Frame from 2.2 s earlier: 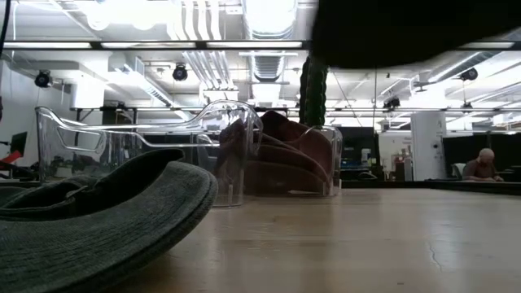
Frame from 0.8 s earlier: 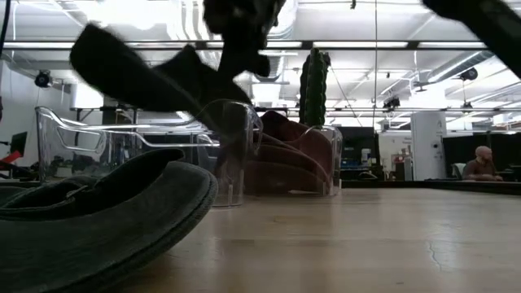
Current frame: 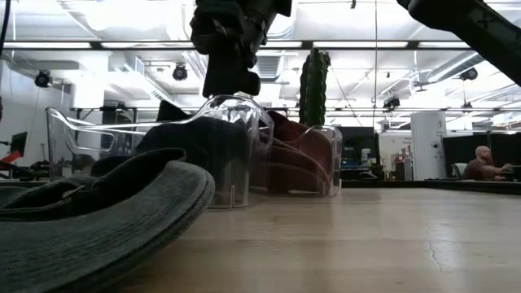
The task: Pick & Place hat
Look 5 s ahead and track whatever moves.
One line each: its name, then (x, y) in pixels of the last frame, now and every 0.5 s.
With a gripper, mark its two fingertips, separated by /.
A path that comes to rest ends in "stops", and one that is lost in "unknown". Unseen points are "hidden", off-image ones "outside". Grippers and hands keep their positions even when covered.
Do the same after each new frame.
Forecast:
gray-green denim visor hat: (94, 221) (94, 221) (94, 221) (94, 221) (94, 221) (94, 221) (94, 221) (94, 221) (96, 210) (133, 119) (187, 19)
robot's right gripper: (207, 95)/(211, 103) (210, 22)/(214, 37) outside outside outside outside outside outside outside outside outside

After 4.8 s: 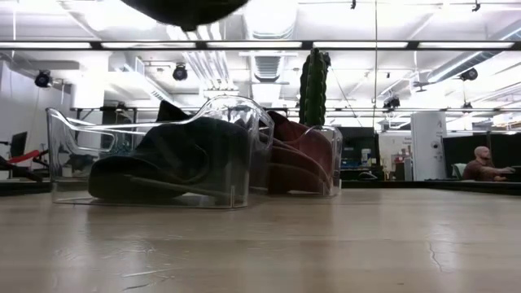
gray-green denim visor hat: (184, 8) (190, 34) (194, 66) (188, 102) (180, 119) (176, 124) (176, 124) (176, 124) (169, 137) stops
robot's left gripper: outside outside (159, 37)/(161, 36) (155, 75)/(171, 63) (182, 2)/outside outside (165, 52)/(178, 44) (182, 70)/(190, 56) (173, 97)/(180, 87) (160, 91)/(161, 91) (146, 61)/(147, 61)

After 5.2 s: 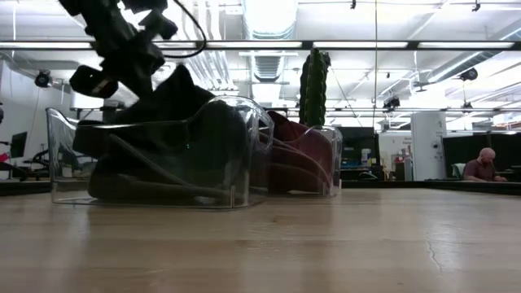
robot's left gripper: (160, 84)/(160, 83) (157, 87)/(162, 81) (152, 75)/(165, 54) outside (134, 4)/outside (135, 18)/outside (136, 52)/(120, 30) (132, 53)/(116, 32) (130, 63)/(114, 42) stops
robot's right gripper: outside outside outside outside (369, 15)/(369, 15) (384, 37)/(384, 37) (398, 77)/(398, 77) (405, 62)/(405, 62) (414, 73)/(414, 73) stops

